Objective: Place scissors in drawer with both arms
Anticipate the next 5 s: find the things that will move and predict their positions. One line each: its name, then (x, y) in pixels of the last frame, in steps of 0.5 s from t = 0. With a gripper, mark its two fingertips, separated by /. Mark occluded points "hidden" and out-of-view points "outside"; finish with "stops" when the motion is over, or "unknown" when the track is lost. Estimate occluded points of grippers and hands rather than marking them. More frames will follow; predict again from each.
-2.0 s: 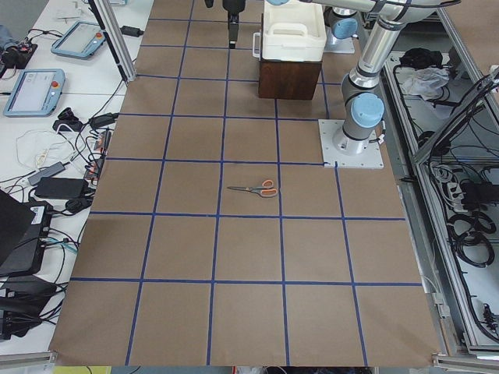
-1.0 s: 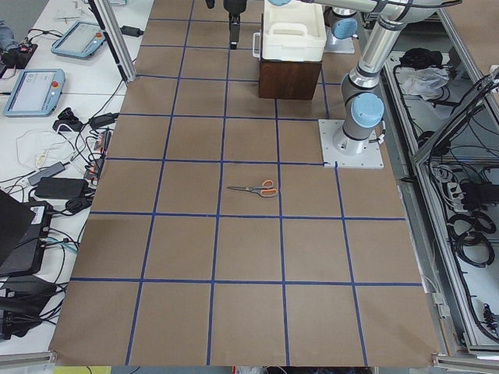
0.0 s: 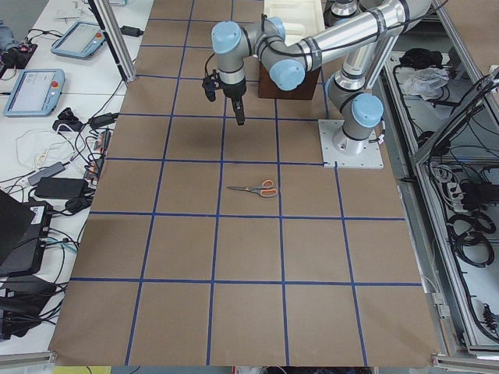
orange-handled scissors: (257, 189) (257, 189) (257, 189) (257, 189) (257, 189) (257, 188) (257, 187) (253, 182) (245, 172) (238, 142) (231, 100)
right gripper: (241, 125)/(240, 114) (240, 157)/(239, 146) (243, 177)/(243, 166) (246, 197)/(246, 185) (248, 198)/(248, 186) (248, 195)/(248, 185) (247, 192)/(247, 185) (242, 184)/(242, 180) (235, 174)/(235, 169) (229, 144)/(229, 140) (222, 103)/(222, 99)
left gripper: outside (214, 12)/(231, 5) (220, 25)/(239, 18) (226, 39)/(247, 32) (231, 44)/(250, 37) (234, 46)/(253, 39) (236, 48)/(255, 41) (237, 50)/(256, 43) (238, 52)/(257, 44) stops

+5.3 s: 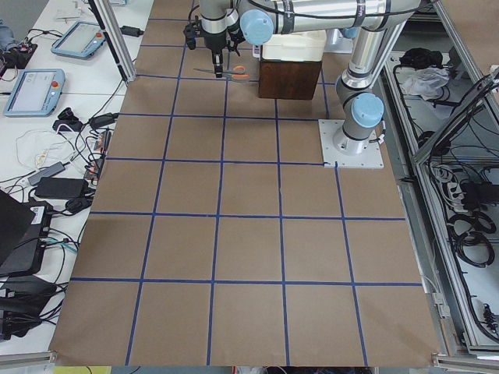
orange-handled scissors: (227, 73) (232, 58) (236, 44) (237, 44) (238, 44) (238, 44) (239, 44) (239, 44) (239, 44) (239, 46) (241, 48)
wooden drawer with white handle: (277, 50) (276, 50) (274, 50) (270, 50) (265, 50) (260, 50) (256, 50) (253, 50) (249, 50) (246, 50) (244, 50)
right gripper: (218, 76)/(218, 72) (223, 61)/(223, 57) (228, 46)/(228, 42) stops
left gripper: (239, 56)/(257, 48) (237, 57)/(256, 49) (235, 58)/(254, 50) (231, 58)/(249, 50) (226, 57)/(245, 50) (221, 57)/(239, 49) (216, 57)/(235, 49) (213, 56)/(232, 48) (209, 56)/(228, 48) (206, 54)/(226, 47) (204, 53)/(223, 46)

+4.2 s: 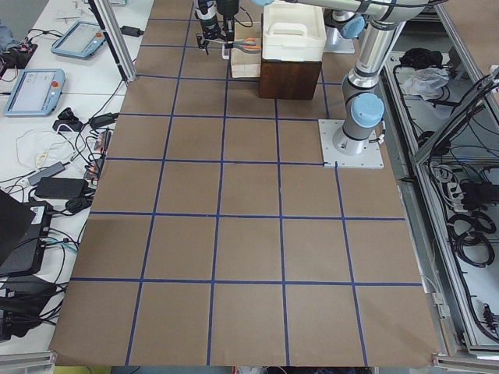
orange-handled scissors: (239, 44) (240, 47) (241, 49) (240, 53) (238, 60) (236, 58) (234, 54) (233, 49) (236, 47) (240, 46) (245, 46)
right gripper: (229, 47)/(229, 43) (229, 48)/(230, 44) (229, 49)/(230, 45) (229, 51)/(231, 48) (229, 55)/(232, 52) (230, 52)/(233, 50) (231, 48)/(234, 47) (231, 43)/(235, 43) (235, 41)/(239, 41) (239, 39)/(243, 39) (242, 38)/(249, 38)

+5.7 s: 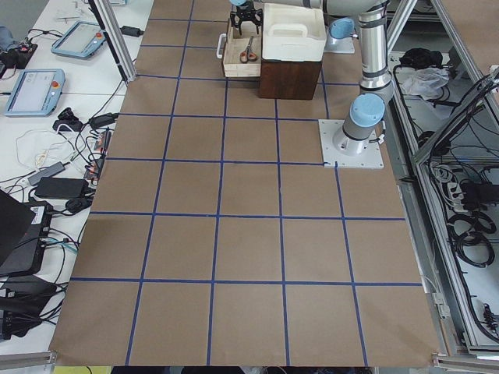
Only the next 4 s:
right gripper: (240, 34)/(258, 34) (232, 30)/(251, 29) (225, 25)/(242, 18) (224, 30)/(234, 19) (227, 37)/(234, 25) (233, 42)/(237, 31) (238, 47)/(240, 36) stops

